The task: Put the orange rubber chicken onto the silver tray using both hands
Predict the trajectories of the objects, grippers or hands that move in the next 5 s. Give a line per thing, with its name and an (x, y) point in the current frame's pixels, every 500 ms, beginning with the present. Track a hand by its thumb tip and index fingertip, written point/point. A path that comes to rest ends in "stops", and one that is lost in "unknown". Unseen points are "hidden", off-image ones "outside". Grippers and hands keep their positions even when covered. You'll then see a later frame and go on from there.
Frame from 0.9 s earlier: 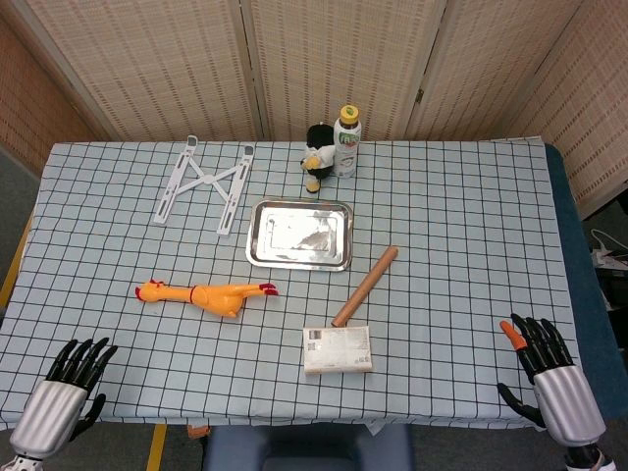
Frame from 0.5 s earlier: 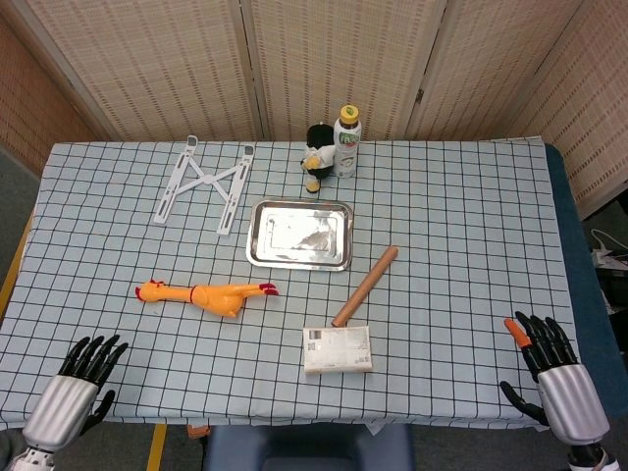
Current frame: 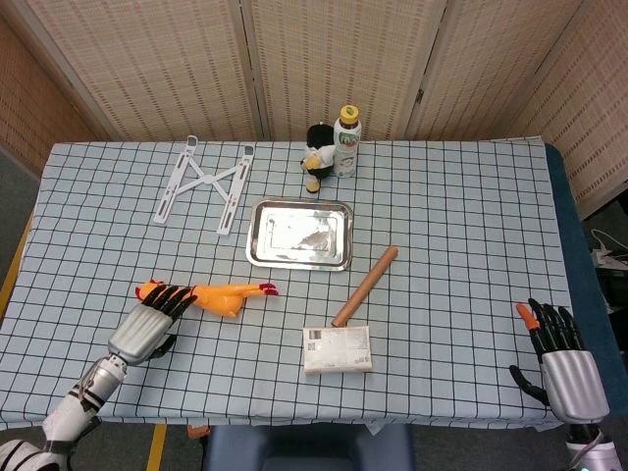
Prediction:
orange rubber chicken: (207, 296) (208, 288) (218, 282) (237, 294) (249, 304) (253, 305) (255, 308) stops
left robot hand: (174, 337)/(195, 297) (188, 309)/(210, 269) (200, 295)/(216, 266) (215, 304)/(232, 277) (232, 311)/(251, 284) (237, 311)/(257, 286) (239, 314)/(260, 288) (239, 314)/(259, 289) (235, 311)/(250, 290) stops
right robot hand: (511, 367)/(518, 304) (518, 358)/(527, 296) (514, 360)/(524, 298) (445, 357)/(440, 291) (343, 350)/(324, 283) (295, 337)/(277, 273) (282, 332)/(271, 284) (278, 333)/(269, 289) (289, 346)/(272, 296) (288, 348)/(266, 285) (280, 337)/(268, 293)

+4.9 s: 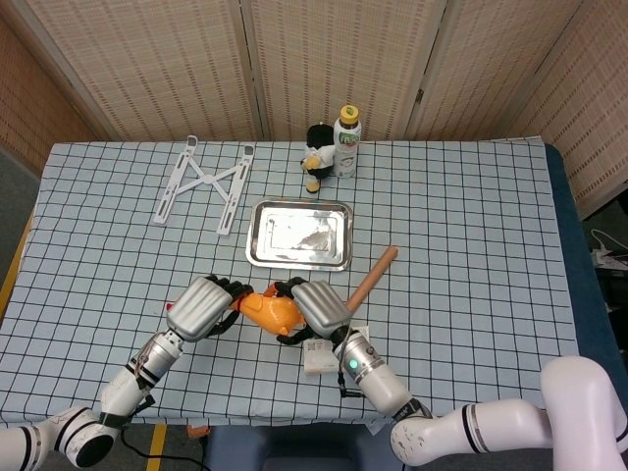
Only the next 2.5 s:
orange rubber chicken: (255, 311) (254, 310) (252, 295) (265, 266) (281, 251) (291, 248)
left robot hand: (237, 311)/(252, 289) (235, 309)/(249, 287) (233, 297)/(246, 275) (247, 270)/(257, 249) (266, 254)/(276, 226) (279, 250)/(291, 211)
right robot hand: (278, 338)/(266, 292) (287, 333)/(276, 293) (323, 330)/(306, 272) (379, 324)/(361, 253) (408, 315)/(393, 246) (416, 309)/(402, 240)

